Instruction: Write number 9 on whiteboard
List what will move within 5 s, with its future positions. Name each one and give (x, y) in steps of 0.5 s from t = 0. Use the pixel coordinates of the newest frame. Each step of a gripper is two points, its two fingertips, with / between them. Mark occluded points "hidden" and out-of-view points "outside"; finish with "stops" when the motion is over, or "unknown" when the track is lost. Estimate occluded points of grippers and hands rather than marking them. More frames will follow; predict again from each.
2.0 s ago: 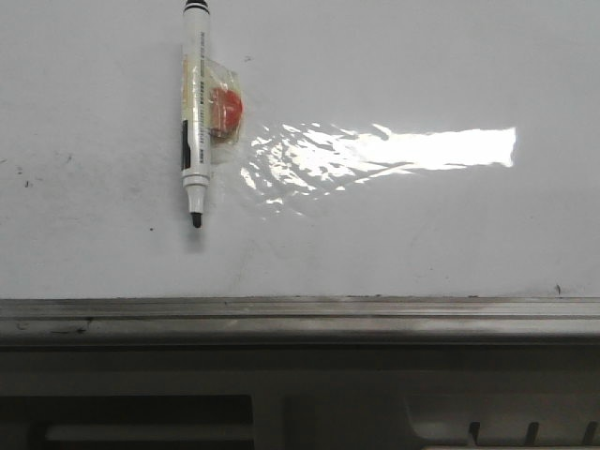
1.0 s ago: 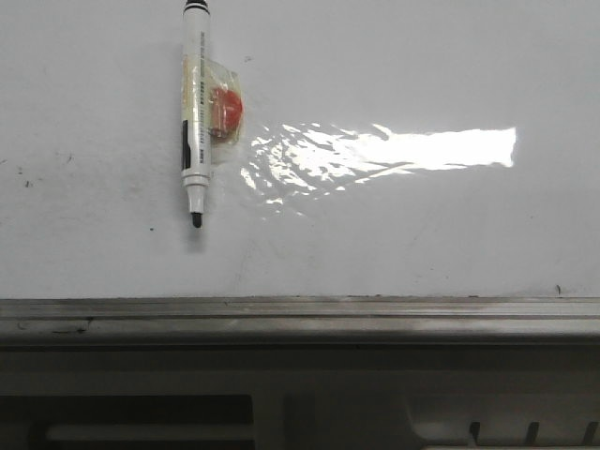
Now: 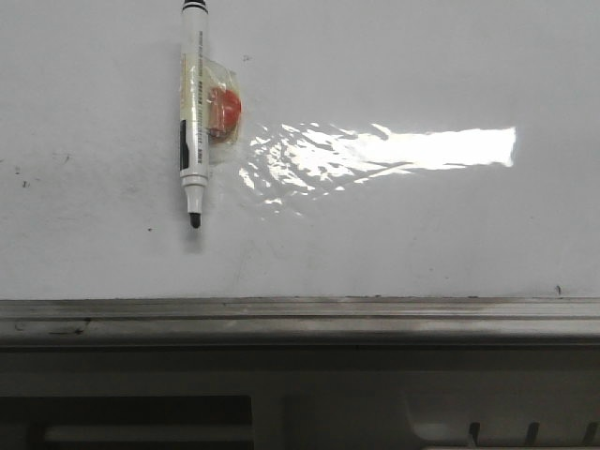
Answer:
white marker with taped red magnet: (199, 112) (199, 112) (199, 112) (199, 112) (199, 112) (200, 112) (234, 109) (243, 136) (272, 145) (307, 148) (359, 94)
left black gripper: outside outside outside outside outside (225, 163)/(184, 180) (220, 221)/(191, 214) (201, 305)/(185, 241) (144, 238)/(144, 185) (79, 130)/(96, 109) (39, 66)/(67, 64)
right black gripper: outside outside outside outside outside outside outside (589, 9)/(598, 19) (491, 45)/(507, 48) (368, 90)/(392, 86) (294, 117)/(323, 108)

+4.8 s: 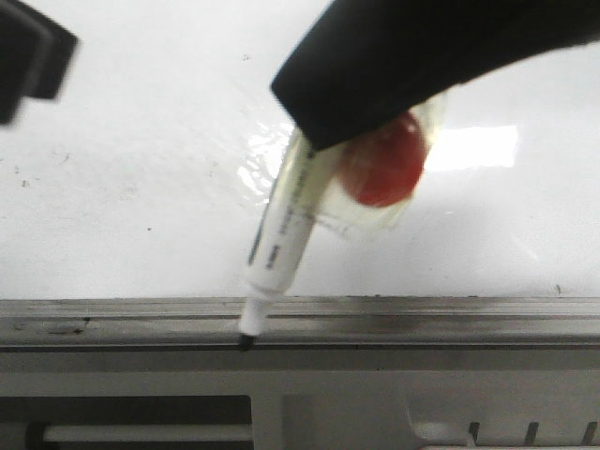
white marker with taped red magnet: (328, 150) (404, 9) (419, 12) (425, 13) (418, 12) (411, 10) (413, 56) (429, 173) (438, 135) (443, 110) (381, 94)
left black gripper: (39, 66)/(67, 64) outside outside outside outside outside outside outside outside (214, 159)/(208, 122) (217, 154)/(206, 121)
right black gripper: (294, 117)/(323, 108) outside outside (431, 0)/(455, 0) outside outside outside (399, 172)/(427, 161) (403, 130)/(431, 122) (402, 97)/(431, 92) (340, 75)/(371, 71)

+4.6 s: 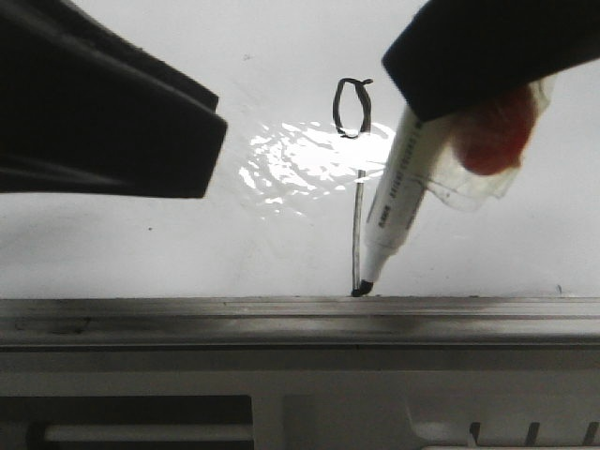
white marker with taped red magnet: (444, 105) (366, 92) (287, 79) (208, 66) (192, 41) (187, 69) (163, 147) (157, 132) (146, 64) (178, 73) (199, 88)
left black gripper: (214, 159)/(208, 122) (218, 153)/(206, 121) (222, 147)/(204, 121) (227, 141)/(202, 120) (227, 143)/(196, 120) (217, 179)/(187, 153) (188, 268)/(162, 234) (178, 228)/(154, 209) (176, 125)/(141, 129) (205, 129)/(170, 134) (233, 132)/(190, 141)
right black gripper: (401, 90)/(431, 86) (325, 71)/(356, 67) (249, 52)/(281, 48) (173, 33)/(206, 28) (156, 8)/(192, 2) (152, 11)/(189, 5) outside outside outside outside outside

